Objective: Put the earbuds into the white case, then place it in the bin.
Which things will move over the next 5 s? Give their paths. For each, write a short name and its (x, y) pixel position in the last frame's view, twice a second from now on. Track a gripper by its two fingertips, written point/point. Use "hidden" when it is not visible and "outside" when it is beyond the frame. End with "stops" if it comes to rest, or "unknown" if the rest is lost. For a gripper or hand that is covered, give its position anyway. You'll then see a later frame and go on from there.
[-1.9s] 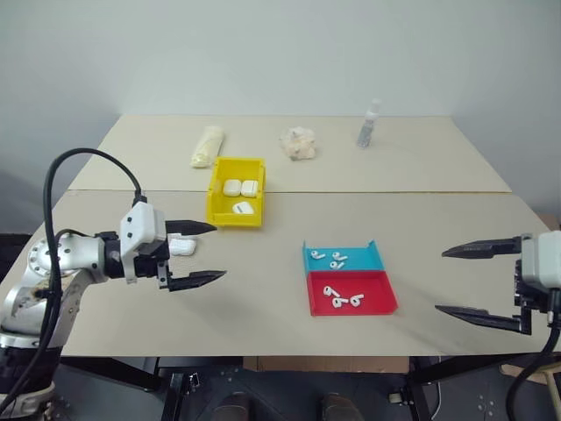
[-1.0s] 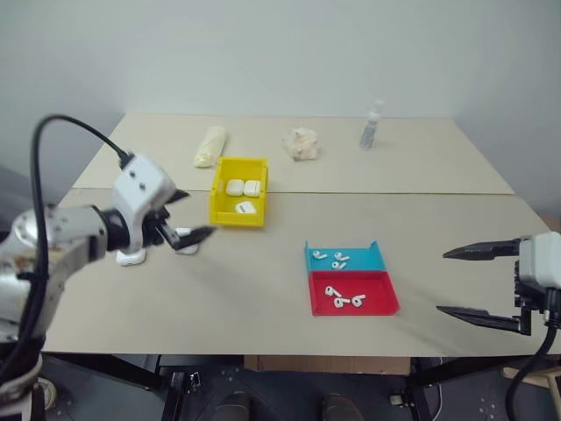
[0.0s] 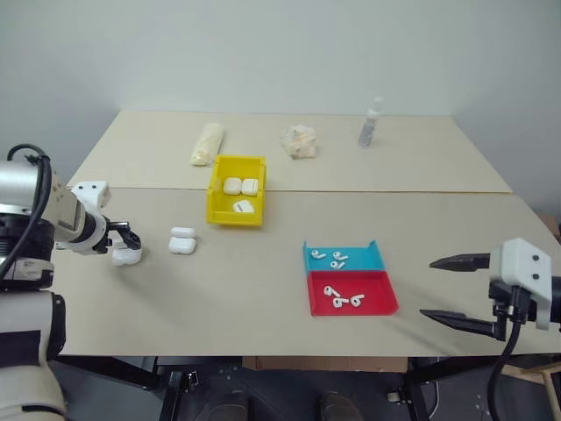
white earbud case: (126, 253) (126, 253) (126, 253) (126, 253) (148, 210) (199, 182) (247, 217) (265, 245) stops
left gripper: (114, 243)/(139, 246) (112, 248)/(142, 250) (110, 252)/(145, 253) (111, 256)/(144, 255) (140, 212)/(167, 220) (192, 178)/(220, 199) (239, 208)/(267, 235) (259, 232)/(284, 262) stops
right gripper: (429, 266)/(419, 310) (431, 267)/(420, 312) (434, 269)/(420, 313) (435, 270)/(420, 312) (436, 268)/(423, 315) (423, 274)/(424, 326) (387, 277)/(402, 322) (362, 280)/(376, 313) (355, 284)/(367, 310) (353, 288)/(363, 307) (352, 291)/(361, 305)

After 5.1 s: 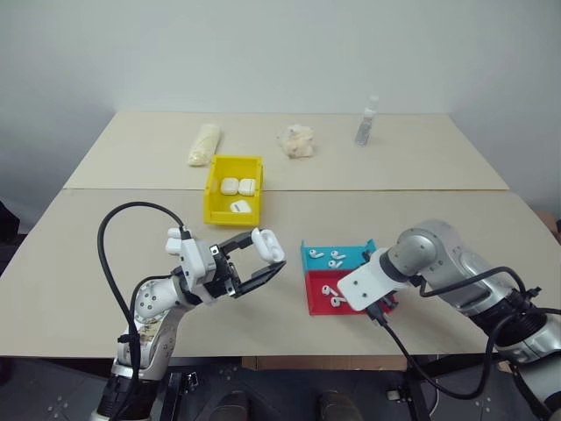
white earbud case: (267, 246) (268, 246) (273, 244) (284, 240) (309, 239) (311, 243) (311, 245) (300, 253) (267, 271) (267, 280) (268, 282)
white earbud: hidden hidden hidden (352, 245) (338, 199) (323, 217) (317, 226) (305, 241) (269, 262) (269, 271) (270, 272)
left gripper: (261, 233)/(287, 261) (261, 233)/(287, 261) (266, 231)/(293, 260) (277, 226)/(304, 259) (307, 221)/(328, 266) (309, 224)/(329, 271) (309, 225)/(329, 272) (297, 234)/(316, 277) (265, 255)/(278, 291) (264, 264)/(279, 300) (265, 266)/(280, 301)
right gripper: (352, 291)/(360, 305) (353, 294)/(358, 304) (352, 276)/(356, 286) (348, 238)/(350, 251) (332, 190)/(328, 209) (317, 207)/(315, 227) (311, 217)/(311, 235) (319, 216)/(319, 251) (331, 211)/(335, 237) (332, 229)/(337, 251) (332, 238)/(336, 256)

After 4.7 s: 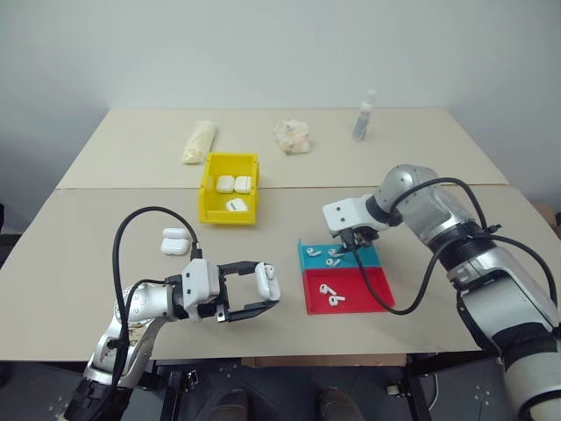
white earbud case: (267, 282) (268, 282) (269, 282) (271, 282) (271, 282) (272, 282) (272, 282) (274, 277) (289, 254) (317, 225) (325, 222)
white earbud: (269, 273) (270, 272) (271, 272) (273, 272) (273, 272) (273, 272) (274, 273) (276, 267) (291, 244) (319, 214) (327, 210)
white earbud: (335, 253) (335, 253) (333, 253) (330, 252) (330, 252) (330, 252) (330, 252) (330, 240) (346, 206) (356, 186) (335, 214)
left gripper: (265, 266)/(280, 302) (266, 266)/(281, 301) (267, 266)/(282, 301) (268, 266)/(283, 301) (268, 266)/(283, 301) (269, 265)/(284, 300) (270, 267)/(284, 301) (271, 261)/(286, 296) (285, 240)/(305, 275) (311, 212)/(336, 249) (320, 209)/(345, 246)
right gripper: (332, 235)/(337, 255) (331, 241)/(335, 257) (330, 244)/(333, 258) (329, 245)/(332, 257) (329, 246)/(331, 257) (328, 247)/(330, 257) (328, 247)/(330, 256) (328, 236)/(330, 245) (343, 200)/(342, 213) (356, 179)/(348, 196) (337, 207)/(329, 224)

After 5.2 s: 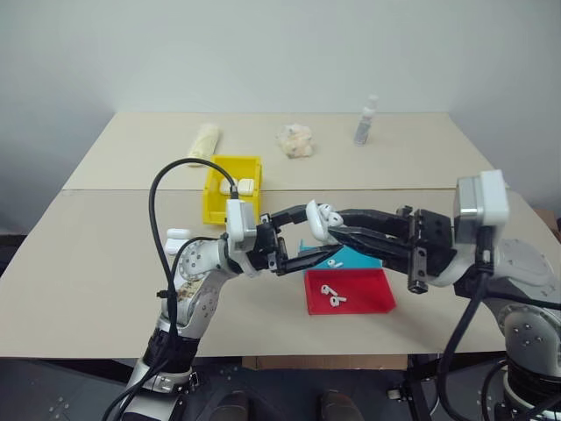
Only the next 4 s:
white earbud case: (323, 223) (323, 224) (322, 225) (322, 221) (322, 217) (305, 208) (261, 194) (234, 191) (233, 196)
white earbud: (334, 220) (333, 227) (330, 233) hidden hidden hidden hidden hidden hidden
left gripper: (318, 210)/(344, 246) (318, 210)/(343, 246) (316, 211)/(341, 248) (317, 207)/(338, 243) (318, 202)/(334, 239) (301, 194)/(316, 226) (255, 184)/(273, 203) (228, 180)/(249, 193) (237, 165)/(267, 191)
right gripper: (335, 213)/(328, 230) (334, 220)/(327, 237) (344, 223)/(336, 253) (333, 226)/(327, 246) (322, 229)/(319, 238) (327, 226)/(326, 231) (351, 219)/(350, 223) (365, 222)/(365, 225) (369, 225)/(369, 229)

